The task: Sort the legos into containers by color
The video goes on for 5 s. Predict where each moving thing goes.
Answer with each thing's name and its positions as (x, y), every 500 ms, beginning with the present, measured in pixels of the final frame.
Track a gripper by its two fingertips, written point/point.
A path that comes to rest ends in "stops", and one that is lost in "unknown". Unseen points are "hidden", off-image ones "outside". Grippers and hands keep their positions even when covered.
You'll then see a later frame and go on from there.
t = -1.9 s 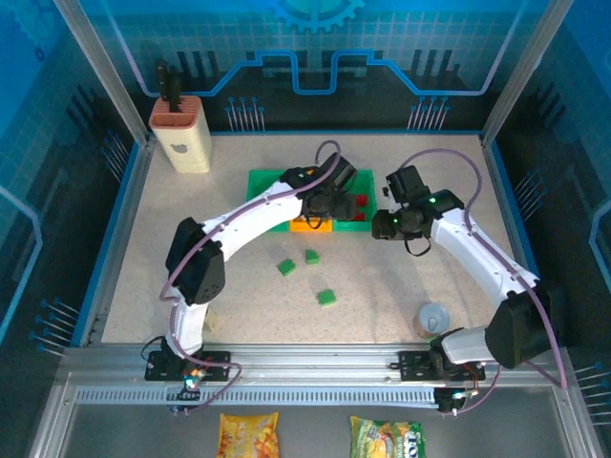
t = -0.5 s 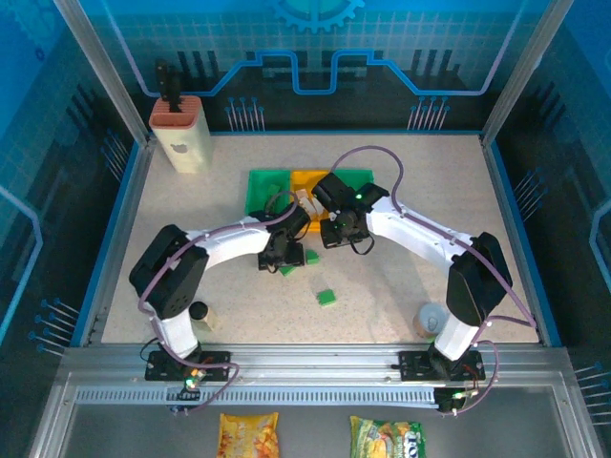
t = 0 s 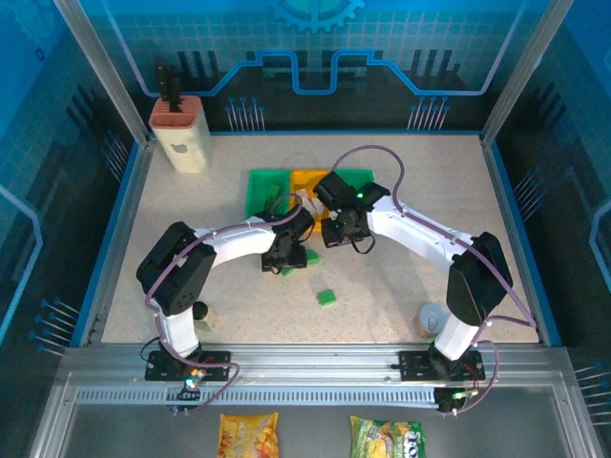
green rectangular lego brick: (286, 267) hidden hidden hidden hidden hidden hidden hidden hidden (264, 188) hidden
robot's left gripper: (275, 266)/(297, 264) (271, 271)/(290, 269) (273, 270)/(289, 268) (273, 263)/(288, 262) (264, 233)/(279, 231) (258, 202)/(273, 200) (261, 188)/(274, 187) (258, 186)/(274, 184) (257, 186)/(275, 184) (261, 194)/(279, 192) (281, 221)/(299, 221)
robot's right gripper: (332, 240)/(345, 237) (331, 240)/(344, 237) (331, 240)/(344, 237) (331, 241)/(344, 238) (333, 241)/(346, 238) (345, 241)/(359, 239) (358, 244)/(372, 242) stops

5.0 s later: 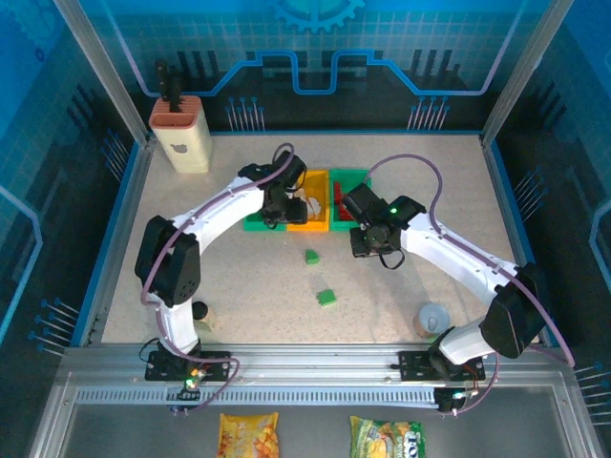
small green lego brick: (312, 257) (312, 257) (312, 257) (311, 257) hidden hidden hidden hidden (273, 215) (272, 216) hidden
robot's left gripper: (280, 221)/(299, 221) (296, 245)/(316, 246) (301, 258)/(319, 259) (305, 260)/(318, 261) (307, 257)/(319, 258) (292, 235)/(305, 235) (261, 217)/(274, 216) (259, 217)/(271, 215) (263, 215)/(277, 211) (264, 215)/(277, 211) (269, 217)/(283, 215)

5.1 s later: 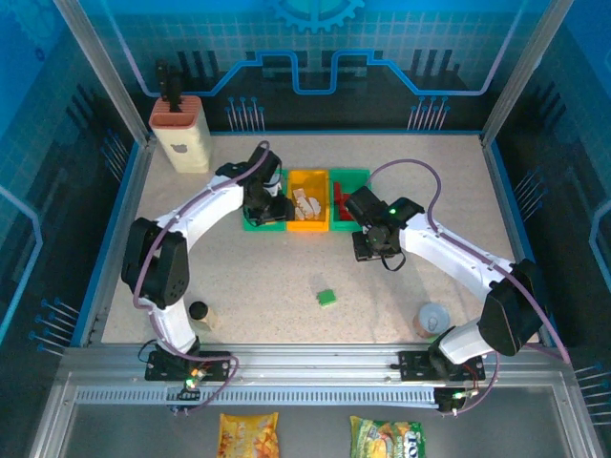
wide green lego brick: (327, 298) (327, 298) (327, 298) (327, 298) (327, 298) hidden hidden hidden hidden hidden (271, 203)
robot's left gripper: (276, 221)/(290, 220) (303, 244)/(317, 253) (321, 266)/(333, 283) (323, 281)/(333, 302) (323, 286)/(331, 305) (322, 292)/(328, 306) (321, 293)/(326, 305) (306, 272)/(312, 280) (281, 248)/(289, 254) (257, 205)/(266, 206) (262, 203)/(270, 203)
robot's right gripper: (363, 253)/(377, 251) (377, 251)/(390, 250) (413, 242)/(427, 244) (425, 241)/(439, 243) stops

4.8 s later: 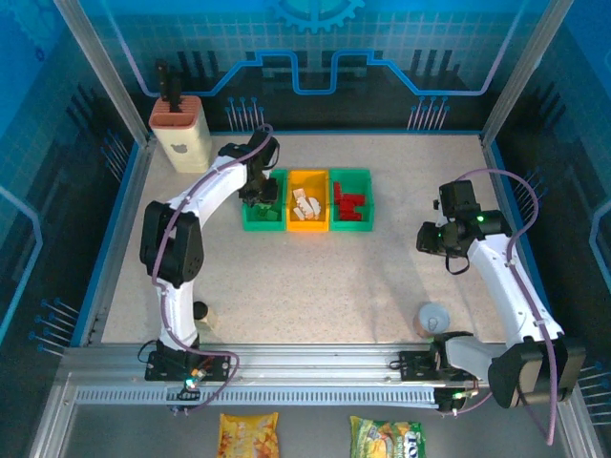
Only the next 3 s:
robot's left gripper: (260, 202)/(268, 202) (268, 203)/(276, 202) (270, 201)/(279, 199) (269, 199)/(281, 197) (245, 187)/(267, 185) (192, 218)/(226, 212) (187, 228)/(220, 224)
robot's right gripper: (423, 243)/(437, 246) (423, 244)/(437, 247) (423, 244)/(437, 247) (423, 244)/(437, 247) (415, 237)/(437, 241) (409, 220)/(443, 225) (405, 220)/(437, 220)

